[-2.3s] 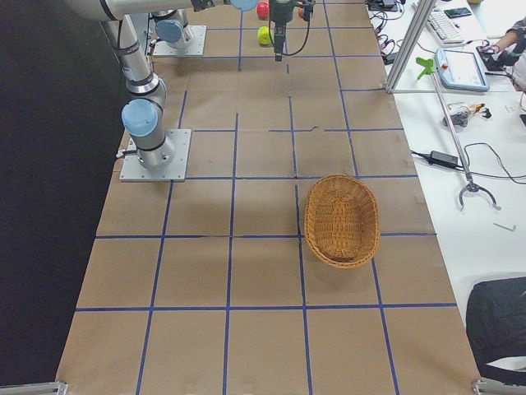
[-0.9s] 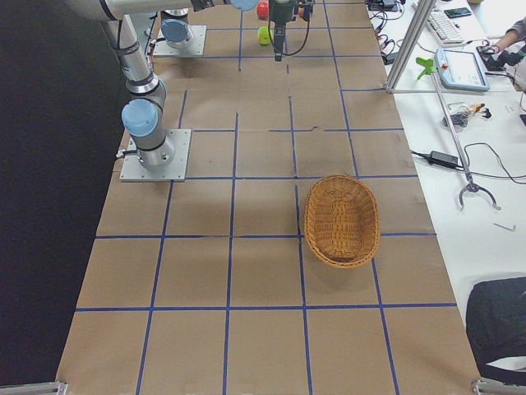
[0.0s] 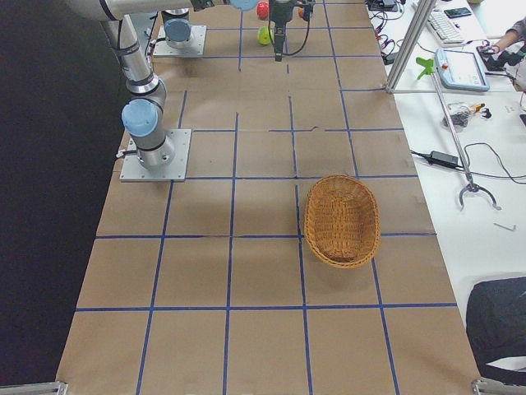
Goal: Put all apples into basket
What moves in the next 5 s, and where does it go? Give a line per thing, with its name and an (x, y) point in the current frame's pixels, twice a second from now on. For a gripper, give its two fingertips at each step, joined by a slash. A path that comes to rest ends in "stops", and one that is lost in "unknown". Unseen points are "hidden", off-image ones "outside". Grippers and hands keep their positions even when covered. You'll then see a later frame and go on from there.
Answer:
green apple: (265, 35) (265, 35) (265, 35) (265, 35) (265, 35) (276, 31) (288, 47) (297, 74) (296, 83) stops
robot's left gripper: (276, 17)/(278, 27) (271, 19)/(273, 29) (268, 24)/(270, 33) (267, 29)/(268, 38) (265, 32)/(266, 39) (275, 27)/(276, 34) (291, 40)/(289, 48) (300, 70)/(298, 79) (297, 78)/(295, 87) (301, 67)/(299, 79) (304, 13)/(304, 23)

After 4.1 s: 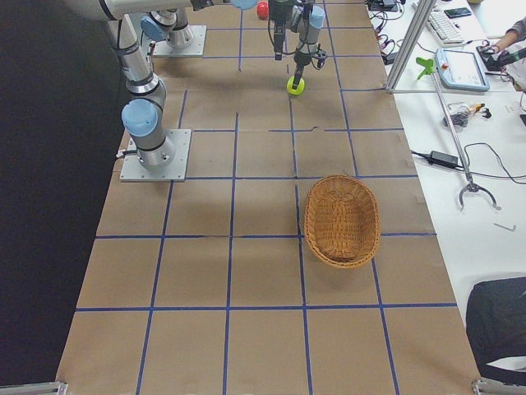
green apple: (296, 86) (296, 86) (296, 86) (296, 86) (296, 86) (296, 86) (296, 86) (298, 88) (309, 103) (321, 119) (330, 152)
red apple: (263, 11) (263, 11) (263, 11) (263, 11) (263, 11) (263, 11) (263, 11) (263, 10) (266, 9) (268, 7) (276, 24)
robot's left gripper: (297, 77)/(295, 87) (303, 55)/(302, 67) outside/(302, 8) outside outside outside outside/(267, 8) (267, 6)/(264, 13) (266, 5)/(264, 12) outside/(267, 7) (278, 16)/(277, 24)
robot's right gripper: (281, 44)/(279, 60) (280, 44)/(278, 60) (280, 45)/(278, 60) (279, 44)/(278, 59) (286, 44)/(284, 60) (293, 55)/(290, 69) (296, 69)/(293, 82) (297, 78)/(295, 91) (301, 78)/(299, 89) (319, 98)/(318, 110) (329, 146)/(331, 161)

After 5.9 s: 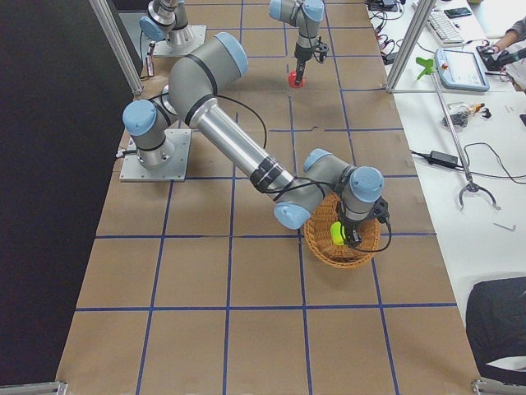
red apple: (296, 79) (295, 82) (294, 85) (293, 86) (293, 86) (293, 86) (293, 86) (293, 86) (296, 87) (307, 93) (317, 100)
robot's left gripper: (299, 73)/(297, 83) (296, 78)/(295, 88) (296, 74)/(295, 86) (303, 32)/(303, 42) outside outside outside/(316, 2) (316, 1)/(314, 8) (311, 6)/(308, 12) (304, 8)/(302, 14) (306, 6)/(304, 10)
robot's right gripper: (340, 223)/(346, 242) (336, 233)/(342, 251) (334, 224)/(341, 249) (327, 179)/(335, 204) (316, 119)/(320, 140) (312, 76)/(313, 92) (302, 66)/(303, 80) (295, 77)/(296, 91) (294, 80)/(295, 93) (299, 78)/(300, 89) (318, 93)/(318, 106)

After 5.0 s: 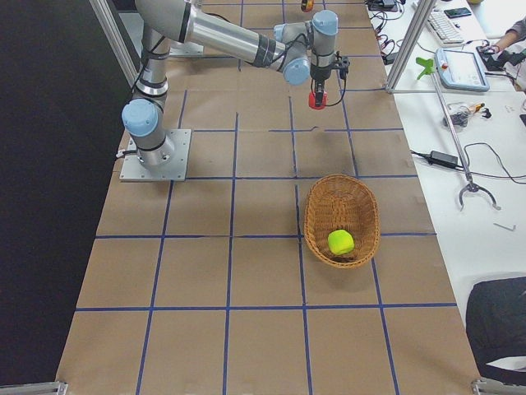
red apple: (317, 100) (326, 147) (335, 194) (336, 212) (334, 216) stops
red-yellow apple: (307, 5) (305, 27) (303, 48) (300, 72) (299, 83) (298, 84) (298, 85) (298, 85) (298, 85) (298, 85) (305, 84)
robot's left gripper: (306, 6)/(304, 10) (309, 5)/(307, 11) (301, 41)/(299, 49) (297, 77)/(295, 85) (297, 75)/(294, 87) (299, 46)/(297, 58) outside/(283, 9) outside outside outside outside
robot's right gripper: (318, 93)/(318, 106) (331, 147)/(334, 163) (335, 195)/(341, 213) (331, 204)/(338, 222) (331, 205)/(338, 225) (328, 192)/(335, 214) (324, 131)/(330, 151) (316, 79)/(316, 94) (309, 66)/(306, 80) (299, 75)/(296, 88) (298, 80)/(295, 89)

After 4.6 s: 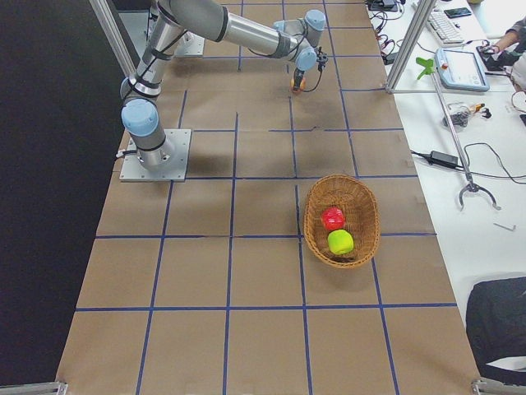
red-yellow apple: (298, 85) (306, 83) (316, 94) (330, 135) (335, 164) (333, 185) (331, 195) stops
robot's right gripper: (298, 77)/(295, 89) (299, 79)/(296, 88) (316, 85)/(313, 96) (329, 125)/(330, 138) (333, 169)/(338, 184) (329, 186)/(333, 200) (326, 183)/(332, 202) (317, 134)/(322, 155) (298, 68)/(296, 86) (287, 44)/(283, 60) (283, 42)/(283, 58)

